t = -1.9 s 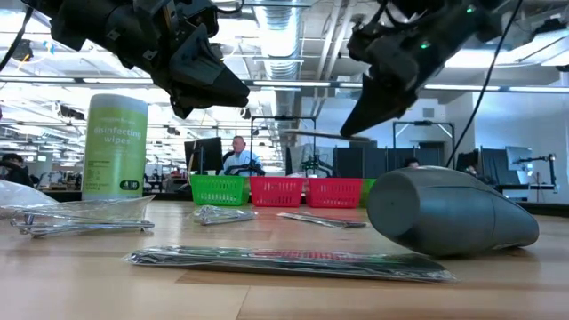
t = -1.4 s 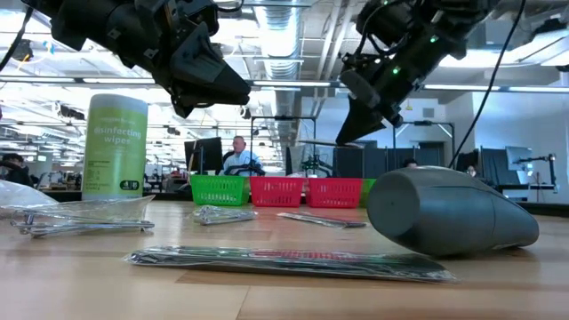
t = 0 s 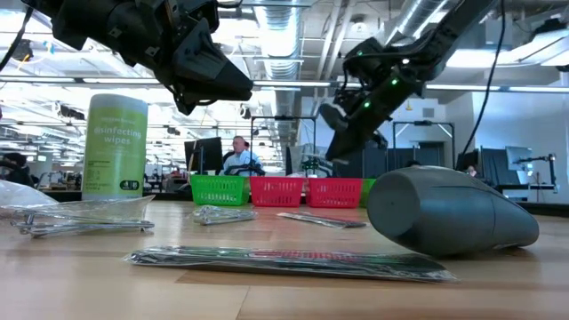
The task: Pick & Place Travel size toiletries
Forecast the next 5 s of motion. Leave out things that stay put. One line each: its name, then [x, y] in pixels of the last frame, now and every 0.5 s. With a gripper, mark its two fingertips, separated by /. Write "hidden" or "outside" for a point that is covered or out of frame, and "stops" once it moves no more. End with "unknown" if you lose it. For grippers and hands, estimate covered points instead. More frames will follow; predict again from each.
white vanity pack bag: [14, 199] [14, 199] [14, 199] [14, 199] [14, 199] [14, 199] [14, 199] [17, 199] [27, 199] [37, 199] [46, 199]
robot's left gripper: [250, 95]/[251, 88] [250, 95]/[251, 88] [245, 98]/[245, 90] [132, 134]/[130, 126] outside outside outside outside outside outside outside
robot's right gripper: [326, 158]/[326, 158] [325, 171]/[325, 171] [321, 166]/[327, 167] [310, 134]/[315, 136] stops

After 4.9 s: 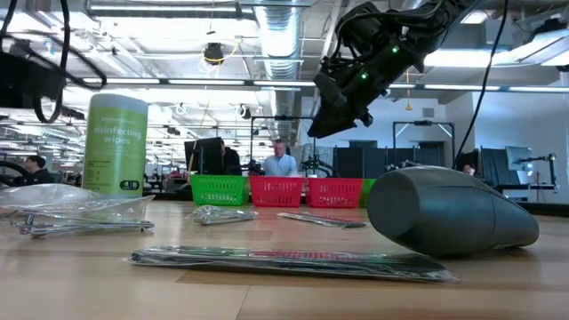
white vanity pack bag: [46, 199] [46, 199] [46, 199] [46, 199] [46, 199] [43, 195] [47, 195] [60, 198] [65, 199] [70, 199] [82, 197]
robot's left gripper: outside outside outside outside outside outside outside outside outside [5, 192]/outside [42, 213]/[44, 212]

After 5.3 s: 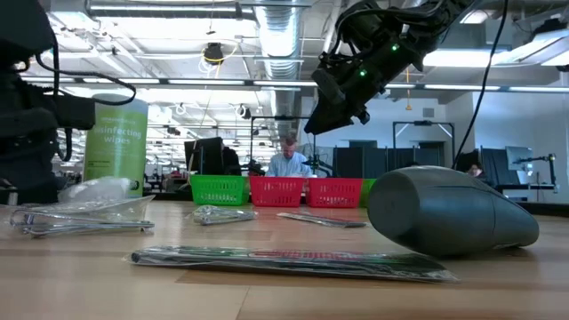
white vanity pack bag: [96, 193] [120, 180] [153, 116] [180, 27] [204, 25] [219, 23] [221, 20] [228, 22] [248, 44] [269, 100] [266, 138]
robot's left gripper: [58, 209]/[60, 209] [96, 172]/[96, 172] [128, 106]/[128, 106] [150, 8]/[150, 8] outside outside outside outside outside [205, 25]/[201, 8] [217, 47]/[214, 30]
robot's right gripper: [305, 130]/[310, 133] [304, 130]/[309, 133] [286, 105]/[286, 106] [263, 35]/[263, 39] outside outside/[253, 4] [247, 1]/[247, 5] [248, 12]/[248, 12] [270, 36]/[270, 36] [280, 82]/[280, 82] [270, 137]/[270, 137]

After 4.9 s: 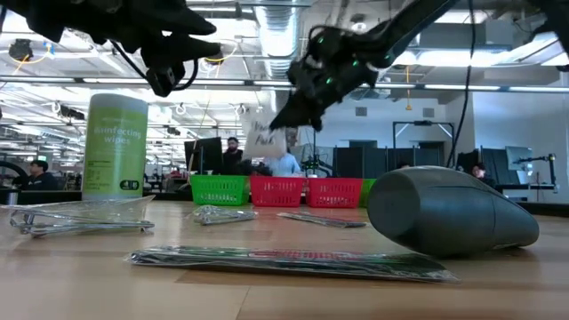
white vanity pack bag: [265, 135] [272, 148] [277, 159] [278, 162] [275, 167] [274, 170] stops
robot's left gripper: [218, 48]/[216, 32] [212, 35]/[207, 17] [214, 37]/[209, 20] [214, 37]/[210, 19] [214, 35]/[210, 18] [215, 32]/[211, 14] [216, 30]/[212, 12] [207, 27]/[201, 7] [116, 65]/[104, 41] outside outside
robot's right gripper: [270, 127]/[270, 127] [274, 143]/[274, 143] [281, 146]/[281, 146] [280, 158]/[280, 158] [282, 160]/[282, 160] [284, 163]/[286, 165] [287, 159]/[289, 161] [280, 126]/[282, 128] [259, 109]/[259, 113] [269, 110]/[268, 115] [269, 115]/[268, 120]

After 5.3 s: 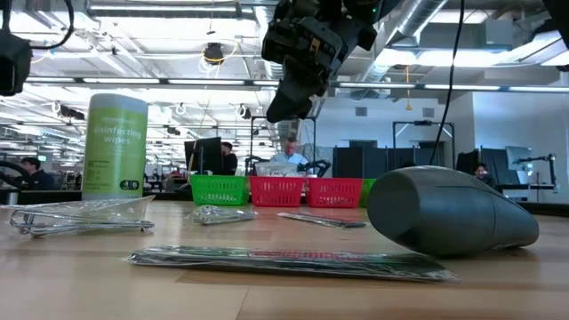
white vanity pack bag: hidden hidden hidden hidden hidden hidden hidden hidden [20, 124] [92, 66] [138, 62]
robot's left gripper: outside outside outside outside outside outside outside outside outside [115, 42]/[115, 42] [144, 41]/[144, 41]
robot's right gripper: [268, 115]/[268, 120] [267, 114]/[266, 119] [269, 115]/[268, 120] [269, 116]/[268, 120] [269, 115]/[268, 120] [269, 115]/[268, 120] [269, 115]/[268, 120] [267, 114]/[266, 119] [247, 84]/[244, 90] [214, 25]/[210, 32] [210, 22]/[202, 35]

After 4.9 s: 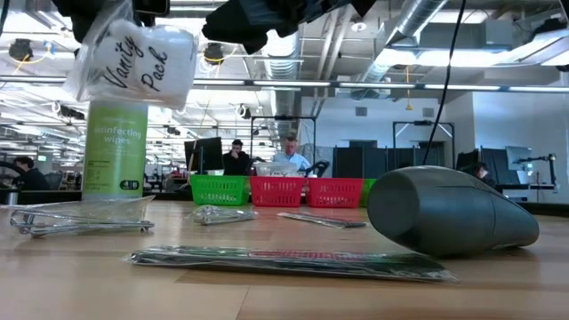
white vanity pack bag: [134, 62] [152, 60] [163, 60] [174, 72] [195, 95] [219, 121] [244, 136] [267, 144] [277, 148] [277, 155] [276, 162]
robot's left gripper: [142, 41]/[142, 41] [161, 42]/[161, 42] [168, 39]/[168, 39] [166, 18]/[164, 7] outside [157, 37]/[156, 28] [165, 57]/[164, 48] [168, 67]/[167, 60] [172, 64]/[171, 57] [173, 60]/[172, 54] [174, 58]/[173, 51]
robot's right gripper: [210, 22]/[204, 32] [189, 18]/[179, 36] [188, 46]/[186, 49] [193, 55]/[193, 56] [210, 86]/[209, 86] [227, 109]/[227, 110] [250, 123]/[250, 124] [270, 133]/[271, 133] [276, 136]/[276, 136] [279, 147]/[279, 147] [278, 157]/[279, 157]

